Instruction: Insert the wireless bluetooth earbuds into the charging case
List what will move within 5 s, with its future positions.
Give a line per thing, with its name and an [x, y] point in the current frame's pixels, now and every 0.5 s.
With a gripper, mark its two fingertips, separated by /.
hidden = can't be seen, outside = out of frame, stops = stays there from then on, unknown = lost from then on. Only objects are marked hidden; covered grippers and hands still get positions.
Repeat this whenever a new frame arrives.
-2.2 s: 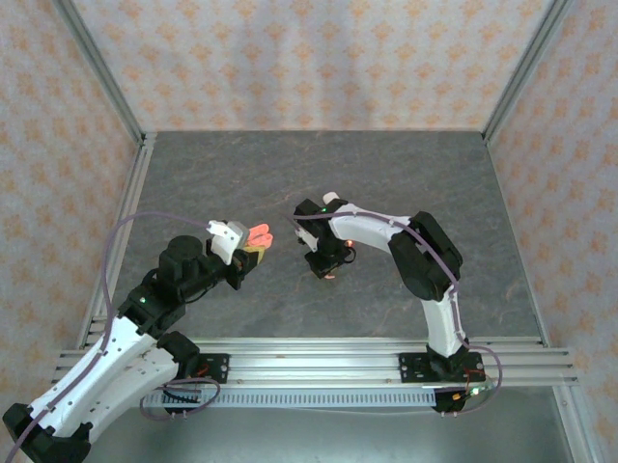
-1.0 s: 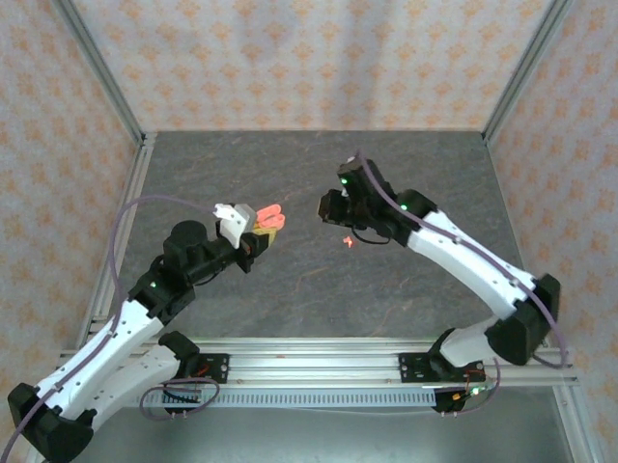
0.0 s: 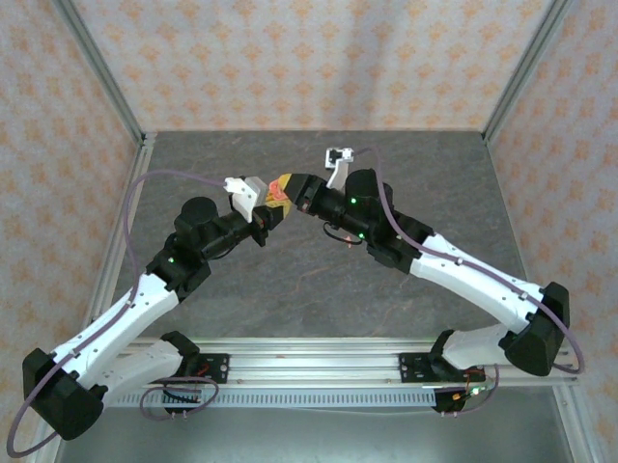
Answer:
pink charging case: [282, 190] [282, 189] [282, 190] [282, 192] [282, 193] [281, 194] [279, 198] [275, 204] [276, 205] [269, 218] [265, 228]
pink earbud: hidden hidden hidden hidden hidden hidden hidden [272, 209] [273, 211] [267, 223] [263, 233]
robot's left gripper: [284, 197]/[287, 199] [284, 196]/[287, 199] [284, 198]/[286, 200] [284, 199]/[286, 201] [284, 201]/[286, 203] [282, 202]/[285, 205] [281, 204]/[284, 206] [277, 210]/[280, 213] [277, 212]/[279, 215] [268, 224]/[271, 227] [262, 236]/[265, 239]
robot's right gripper: [283, 180]/[286, 181] [279, 184]/[282, 184] [278, 187]/[282, 187] [276, 187]/[284, 188] [275, 189]/[284, 191] [276, 191]/[285, 192] [276, 192]/[285, 193] [283, 197]/[293, 199] [286, 206]/[296, 207] [351, 178]/[363, 183] [344, 222]/[356, 225]

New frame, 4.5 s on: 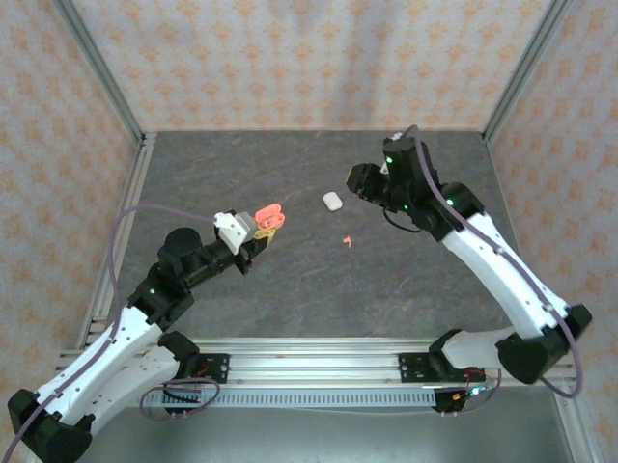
pink charging case: [269, 218] [265, 228] [264, 231] [265, 231] [266, 231] [266, 231] [268, 230] [270, 229] [273, 226] [283, 216] [294, 206]
pink earbud: [267, 223] [263, 233] [262, 236] [263, 236] [264, 236] [264, 236] [266, 235] [268, 234] [271, 230] [280, 220] [290, 210]
robot's left gripper: [268, 224]/[271, 227] [262, 236]/[265, 238] [263, 237]/[266, 240] [264, 238]/[266, 240] [264, 238]/[266, 240] [264, 238]/[266, 240] [264, 238]/[267, 241] [265, 238]/[268, 240] [271, 232]/[274, 234] [276, 228]/[279, 230] [291, 213]/[293, 216]
robot's right gripper: [351, 178]/[362, 182] [344, 221]/[356, 225] [342, 233]/[353, 234] [345, 234]/[353, 234] [343, 236]/[353, 236] [339, 238]/[350, 238] [341, 240]/[349, 240] [343, 237]/[348, 237] [339, 210]/[344, 209] [330, 190]/[334, 190] [324, 189]/[328, 188]

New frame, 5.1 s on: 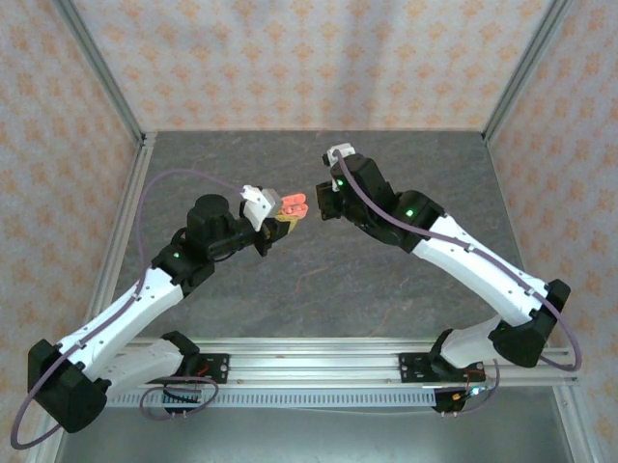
pink charging case: [294, 206] [293, 204] [290, 203] [289, 203] [289, 205] [288, 205] [290, 210] [297, 218] [300, 224] [305, 227] [308, 245]
pink earbud: [290, 210] [289, 207] [286, 206] [285, 206] [284, 209] [283, 210] [286, 213] [293, 221] [295, 225] hidden hidden
pink earbud: hidden hidden hidden hidden hidden hidden [299, 214] [304, 220] [307, 225] hidden hidden
robot's left gripper: [292, 213]/[294, 216] [291, 211]/[293, 214] [289, 210]/[291, 212] [288, 210]/[291, 213] [288, 212]/[290, 215] [288, 214]/[290, 216] [286, 214]/[288, 217] [296, 224]/[297, 227] [298, 227]/[300, 231] [302, 228]/[304, 230] [298, 221]/[300, 224]
robot's right gripper: [322, 188]/[326, 187] [310, 187]/[313, 186] [303, 188]/[307, 187] [298, 195]/[301, 193] [294, 203]/[299, 200] [289, 209]/[303, 199] [296, 195]/[313, 188] [296, 191]/[299, 191] [293, 204]/[294, 204] [298, 212]/[299, 212] [336, 199]/[346, 201]

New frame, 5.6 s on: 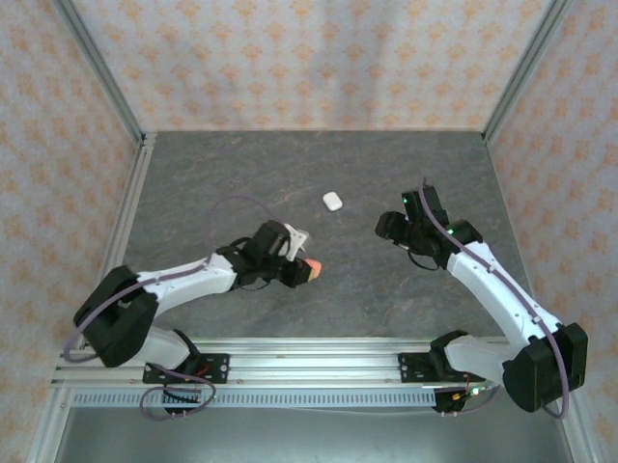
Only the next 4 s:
pink charging case: [311, 267] [334, 290] stops
robot's left gripper: [308, 271]/[310, 272] [332, 291]/[337, 294] [306, 264]/[323, 274] [216, 189]/[252, 196] [181, 207]/[215, 203] [198, 200]/[229, 198] [193, 187]/[227, 187] [190, 216]/[223, 216] [191, 214]/[224, 213]
robot's right gripper: [383, 226]/[402, 235] [399, 229]/[427, 241] [415, 215]/[451, 227] [437, 213]/[473, 224] [434, 209]/[469, 219] [438, 197]/[472, 208] [437, 206]/[470, 217] [430, 210]/[463, 221] [426, 211]/[458, 223]

